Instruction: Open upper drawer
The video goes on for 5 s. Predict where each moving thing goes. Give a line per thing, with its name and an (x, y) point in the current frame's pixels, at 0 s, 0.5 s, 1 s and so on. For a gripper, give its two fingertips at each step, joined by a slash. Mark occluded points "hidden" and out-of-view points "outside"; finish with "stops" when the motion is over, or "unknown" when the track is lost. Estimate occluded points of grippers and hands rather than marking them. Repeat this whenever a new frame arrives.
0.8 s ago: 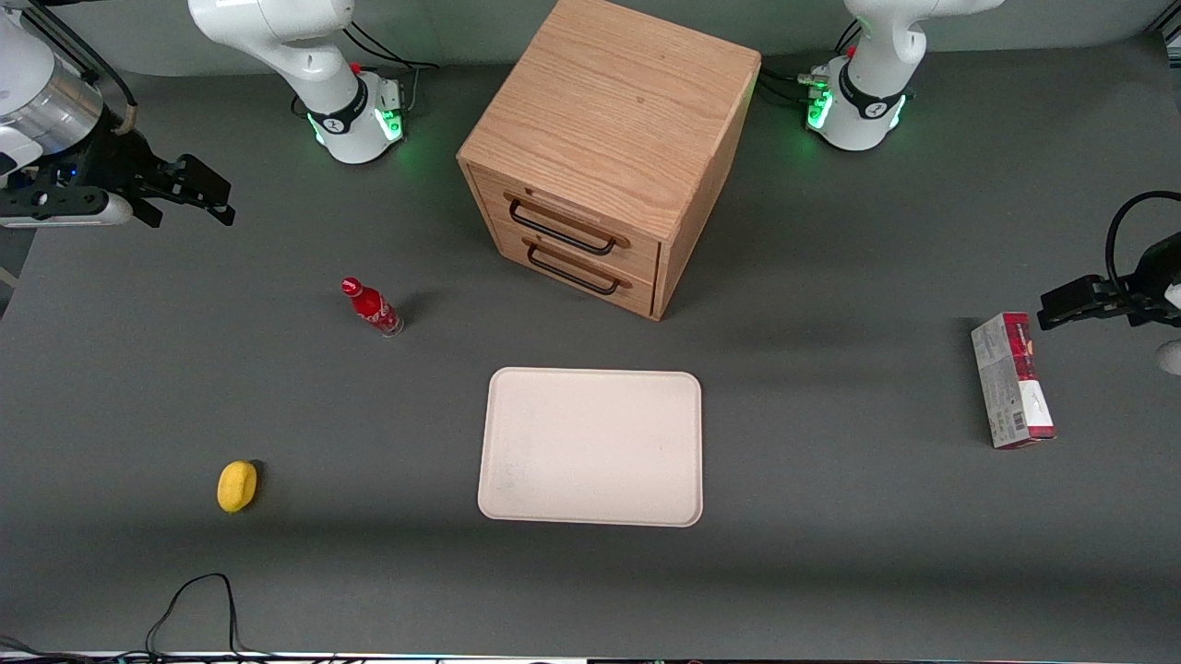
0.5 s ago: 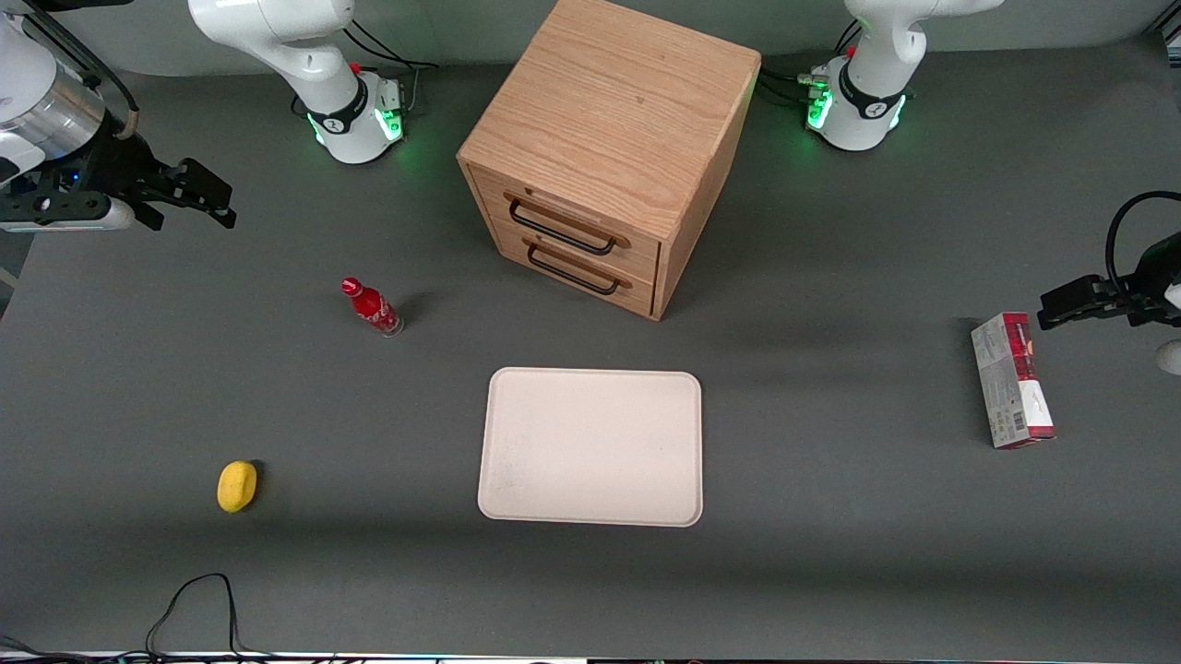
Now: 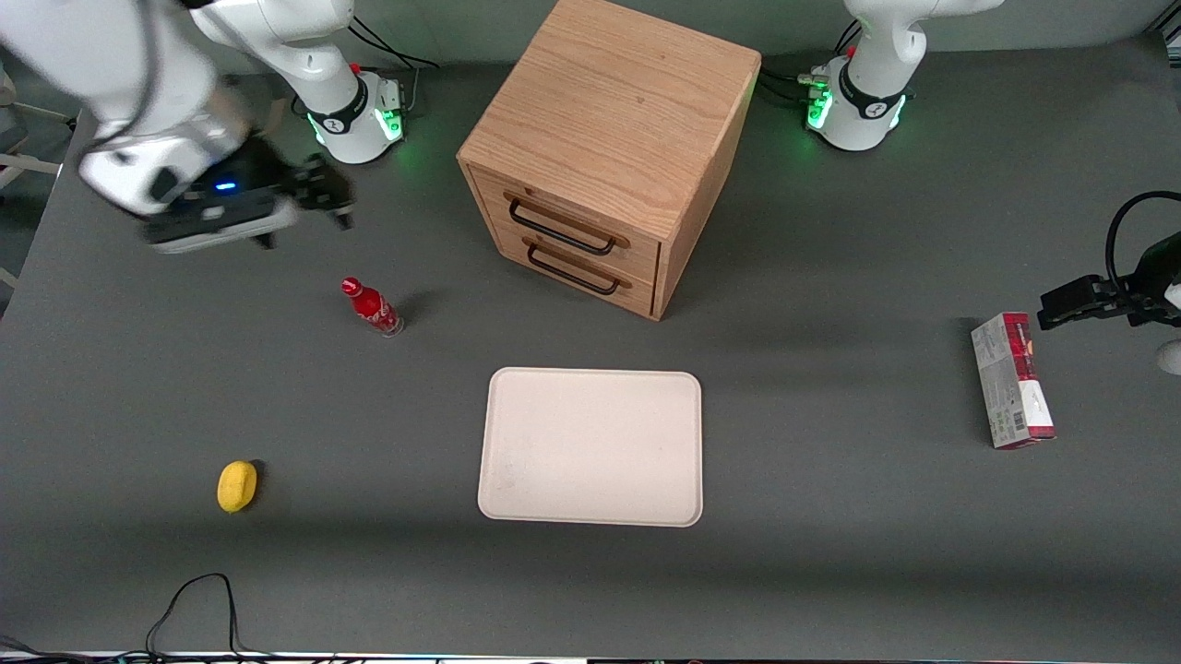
wooden upper drawer with black handle: (596, 162) (596, 162) (596, 162) (596, 162) (587, 179) (568, 215) (548, 251) (531, 278) (522, 291) stops
gripper: (272, 243)/(343, 225) (452, 201)/(503, 150) (509, 230)/(536, 169) (520, 269)/(543, 215) (531, 280)/(553, 227) (527, 300)/(549, 248) (477, 385)/(501, 332) (456, 413)/(483, 359) (436, 428)/(465, 374) (444, 433)/(470, 377) (425, 437)/(450, 378)

